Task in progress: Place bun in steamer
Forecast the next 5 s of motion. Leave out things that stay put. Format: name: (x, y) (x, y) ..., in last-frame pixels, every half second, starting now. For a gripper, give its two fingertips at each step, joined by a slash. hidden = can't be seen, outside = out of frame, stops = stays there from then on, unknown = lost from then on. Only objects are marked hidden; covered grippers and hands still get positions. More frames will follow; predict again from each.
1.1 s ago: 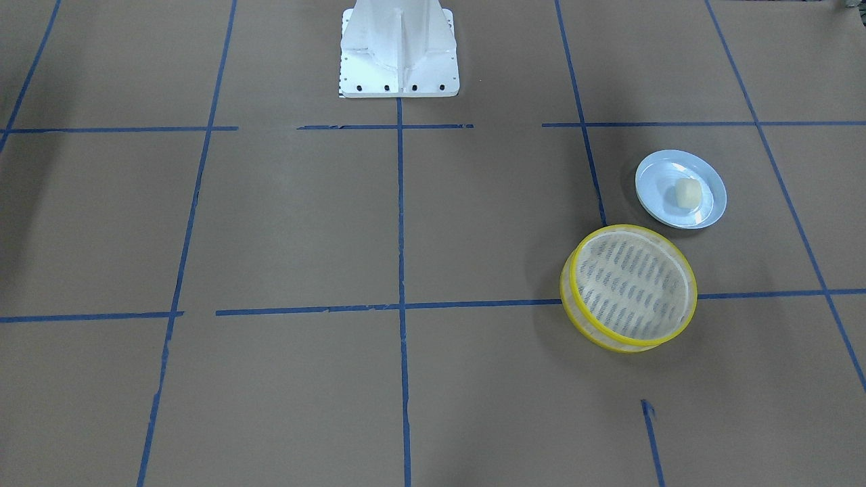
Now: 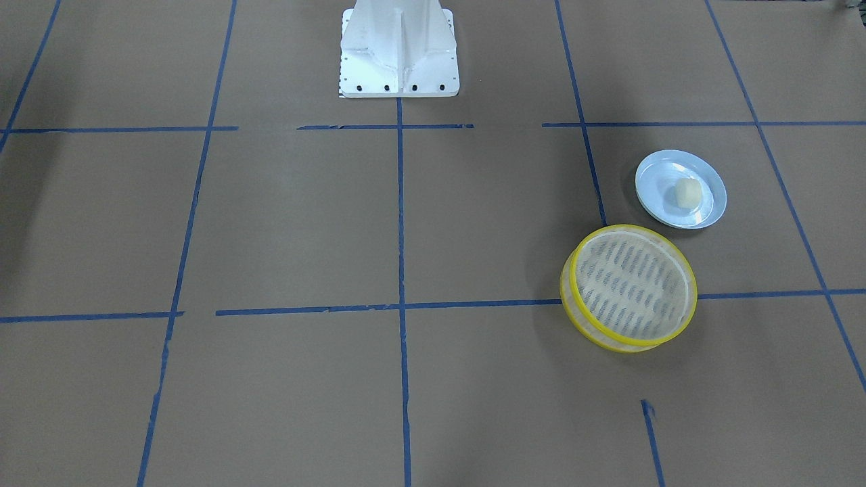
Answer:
white bun: (689, 193) (689, 193) (689, 193) (689, 193) (689, 193) (689, 193) (686, 192) (683, 191) (674, 207) (658, 241) (641, 262)
robot's left gripper: outside outside/(828, 156) (771, 176)/(728, 168) (722, 181)/(681, 178) (711, 191)/(673, 188) (704, 193)/(671, 191) (698, 195)/(673, 193) (690, 195)/(674, 194) (682, 197)/(667, 195) (663, 236)/(647, 235) (646, 271)/(630, 272)

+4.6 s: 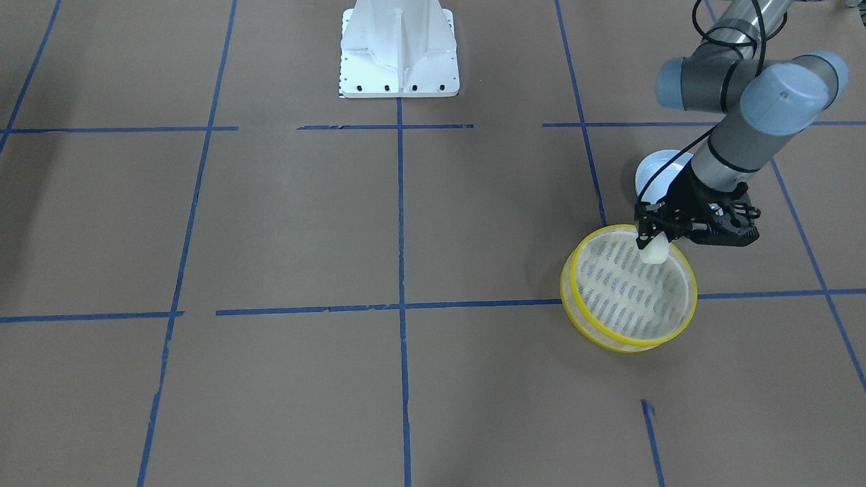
white bun: (655, 248) (638, 265) (626, 277) stops
robot's left gripper: (658, 245)/(641, 244) (642, 273)/(626, 274) (629, 274)/(613, 275) (630, 272)/(609, 274) (653, 271)/(609, 274) (756, 270)/(702, 265) outside/(856, 208) outside outside outside outside

